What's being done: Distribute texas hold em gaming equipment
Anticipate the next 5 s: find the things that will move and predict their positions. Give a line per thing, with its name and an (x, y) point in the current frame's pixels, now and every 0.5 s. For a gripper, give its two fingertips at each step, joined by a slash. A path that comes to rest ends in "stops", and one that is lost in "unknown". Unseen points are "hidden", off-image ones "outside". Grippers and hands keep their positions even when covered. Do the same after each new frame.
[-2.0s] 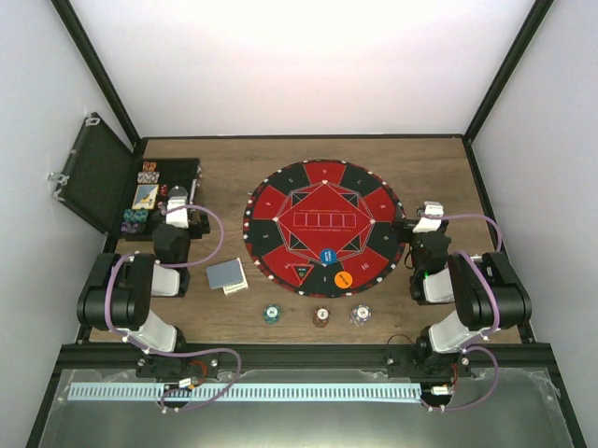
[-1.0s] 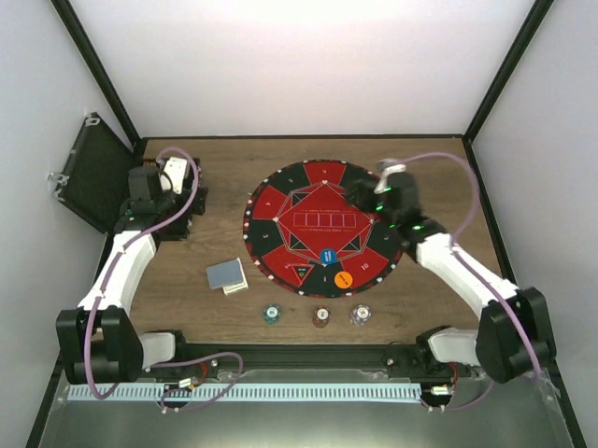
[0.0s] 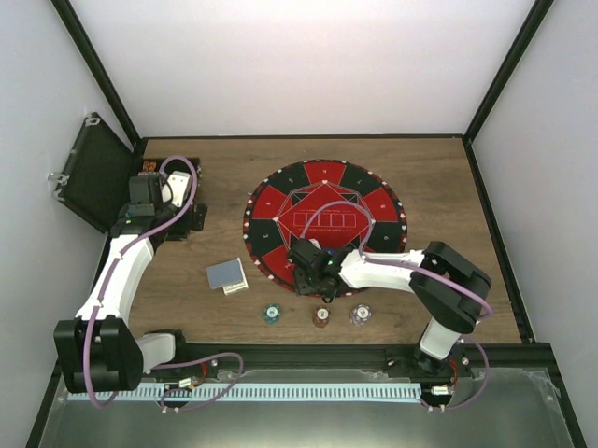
blue small blind button: (327, 256) hidden (327, 256) (327, 256) hidden hidden hidden hidden hidden hidden (325, 176)
robot's right gripper: (296, 283)/(317, 277) (295, 273)/(308, 269) (277, 246)/(287, 243) (269, 240)/(289, 233) (315, 263)/(338, 257) (319, 262)/(337, 258) (320, 248)/(333, 245) (323, 201)/(334, 200) (321, 183)/(334, 181) (312, 218)/(338, 212) (321, 275)/(342, 270)

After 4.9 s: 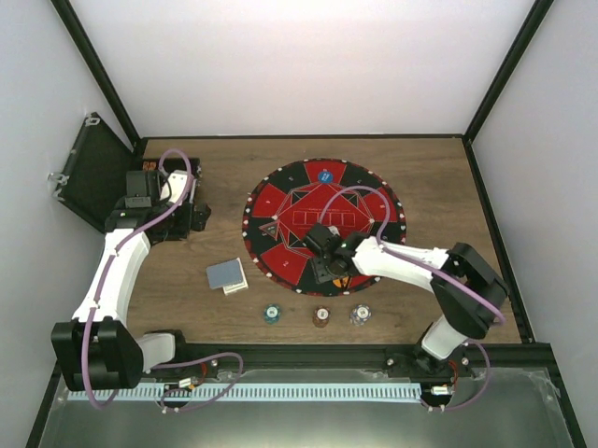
orange big blind button: (341, 279) hidden hidden hidden (366, 269) stops
robot's left gripper: (177, 203)/(210, 211) (178, 203)/(210, 211) (177, 204)/(210, 211) (177, 203)/(210, 211) (177, 203)/(210, 211) (168, 206)/(202, 212) stops
robot's right gripper: (320, 271)/(342, 265) (330, 287)/(347, 283) (334, 281)/(347, 278) (353, 268)/(366, 267) (334, 251)/(353, 248) (271, 278)/(301, 265) (258, 317)/(283, 300) (262, 319)/(283, 305) (261, 317)/(278, 305) stops

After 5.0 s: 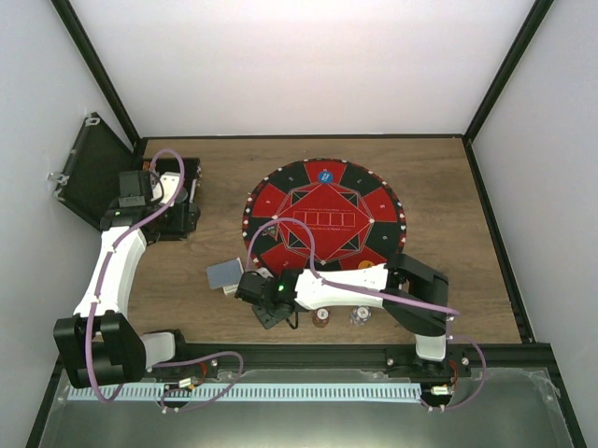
robot's right gripper: (265, 316)/(277, 307) (263, 308)/(276, 299) (274, 246)/(288, 240) (279, 240)/(292, 235) (270, 235)/(282, 230) (273, 238)/(286, 232) (270, 242)/(293, 231) (257, 289)/(284, 271) (258, 319)/(282, 303) (262, 320)/(280, 307) (263, 318)/(277, 309)

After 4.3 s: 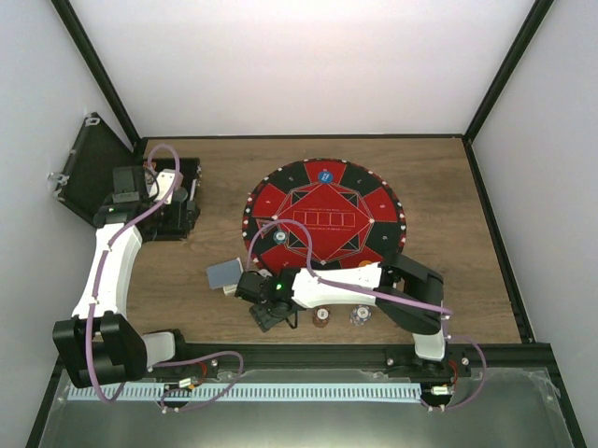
robot's right gripper: (261, 320)/(282, 306) (263, 319)/(278, 308) (263, 318)/(276, 309) (266, 312)/(279, 304) (304, 229)/(318, 227) (333, 194)/(346, 194) (325, 187)/(338, 187) (315, 189)/(341, 187) (261, 279)/(289, 265) (259, 321)/(286, 305) (263, 321)/(283, 308)

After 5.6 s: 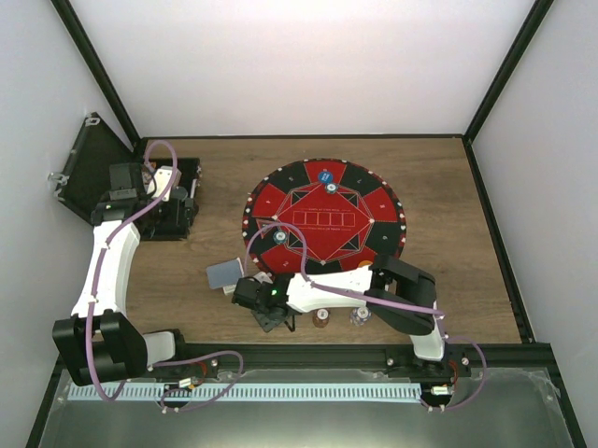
robot's right gripper: (265, 319)/(280, 308) (266, 318)/(279, 309) (268, 310)/(281, 300) (278, 300)/(291, 292) (335, 261)/(350, 258) (344, 261)/(358, 259) (340, 262)/(363, 258) (305, 277)/(333, 266) (306, 313)/(332, 298) (312, 317)/(332, 306) (315, 315)/(329, 308)

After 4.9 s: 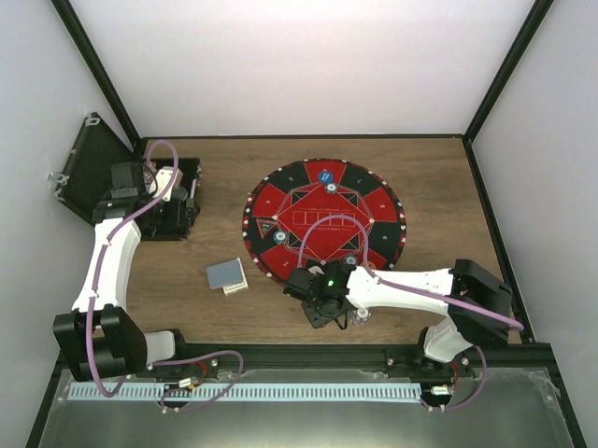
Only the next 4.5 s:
robot's right gripper: (315, 316)/(329, 308) (314, 312)/(328, 305) (296, 273)/(310, 267) (277, 262)/(290, 255) (270, 256)/(282, 251) (267, 259)/(286, 251) (290, 283)/(315, 272) (306, 322)/(334, 310) (309, 322)/(333, 312) (314, 319)/(330, 312)

